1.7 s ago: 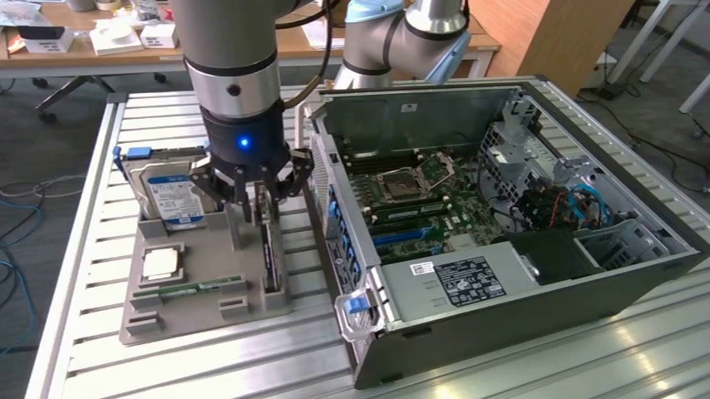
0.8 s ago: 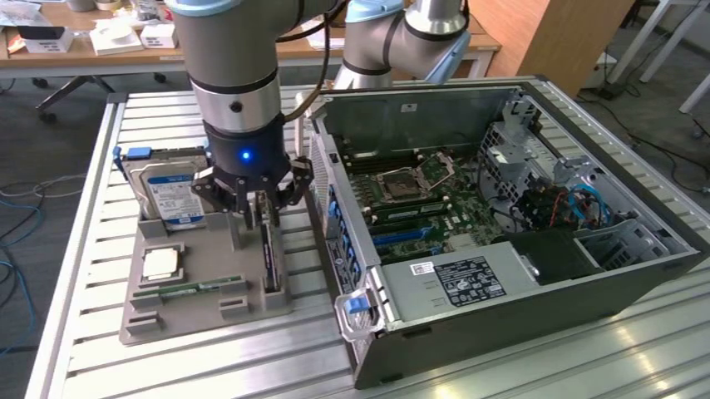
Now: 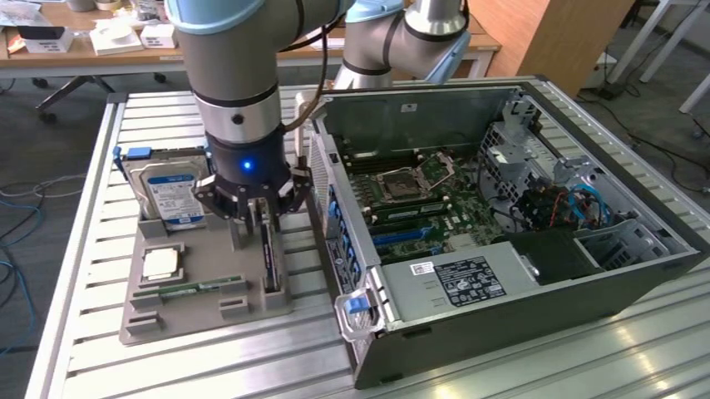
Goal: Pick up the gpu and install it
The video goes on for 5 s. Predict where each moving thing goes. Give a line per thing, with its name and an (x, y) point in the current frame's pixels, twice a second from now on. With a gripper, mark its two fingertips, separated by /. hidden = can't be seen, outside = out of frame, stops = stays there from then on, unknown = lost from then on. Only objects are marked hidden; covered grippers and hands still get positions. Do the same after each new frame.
gripper: (279, 226)/(255, 229) (279, 229)/(256, 232) (279, 232)/(256, 235) (280, 235)/(257, 238) (280, 237)/(257, 240) stops

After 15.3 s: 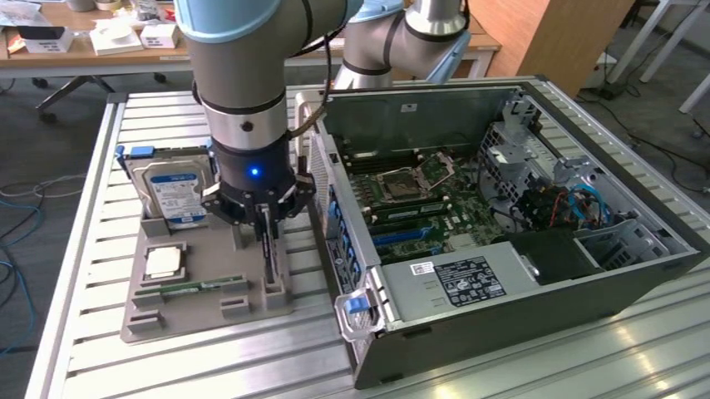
black graphics card: (267, 233) (266, 223) (265, 214) (265, 205) (264, 194) (262, 181) (261, 166) (260, 155) (261, 147) (265, 144) (268, 141)
gripper: (276, 233)/(264, 235) (275, 224)/(262, 226) (274, 214)/(261, 216) (273, 203)/(260, 205) (272, 192)/(258, 194) (271, 180)/(256, 181) (269, 166)/(254, 168) (268, 154)/(253, 155) (267, 144)/(251, 145) stops

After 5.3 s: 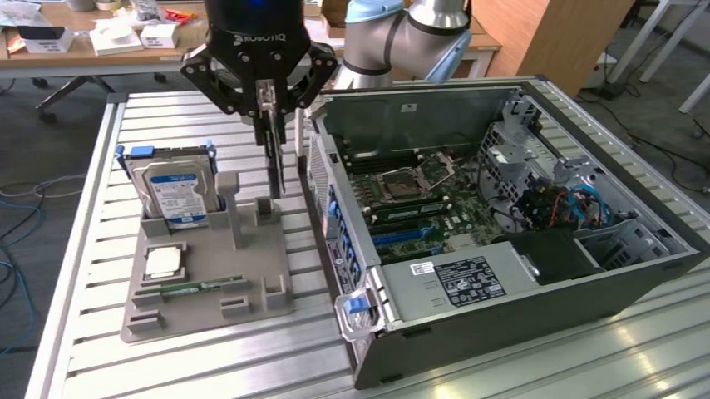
black graphics card: (271, 140) (291, 138) (311, 135) (332, 133) (353, 132) (373, 131) (393, 130) (410, 129) (426, 127) (441, 124) (456, 123)
gripper: (276, 141)/(260, 143) (293, 139)/(277, 141) (312, 137)/(296, 138) (331, 134)/(317, 136) (351, 132)/(337, 133) (370, 130)/(356, 131) (388, 127)/(375, 129) (406, 125)/(393, 126) (423, 123)/(410, 124) (440, 121)/(427, 122) (456, 119)/(444, 120)

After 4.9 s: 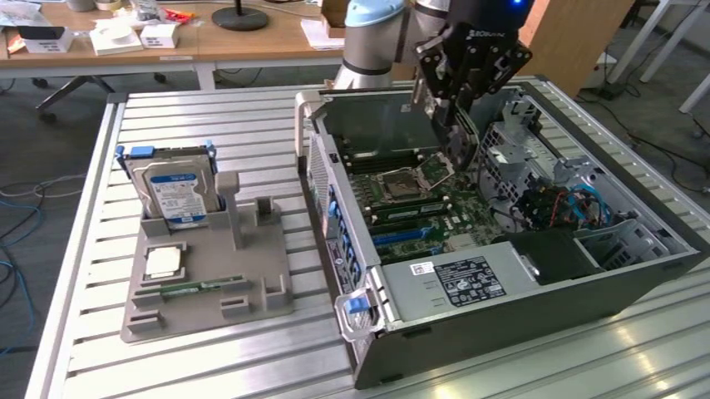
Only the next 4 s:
black graphics card: (453, 123) (467, 121) (482, 120) (494, 119) (503, 119) (508, 118) (513, 117) stops
gripper: (453, 119)/(441, 120) (469, 117)/(457, 118) (484, 115)/(472, 117) (497, 114)/(486, 115) (508, 113)/(497, 114) (513, 112)/(501, 113) (519, 112)/(507, 113) stops

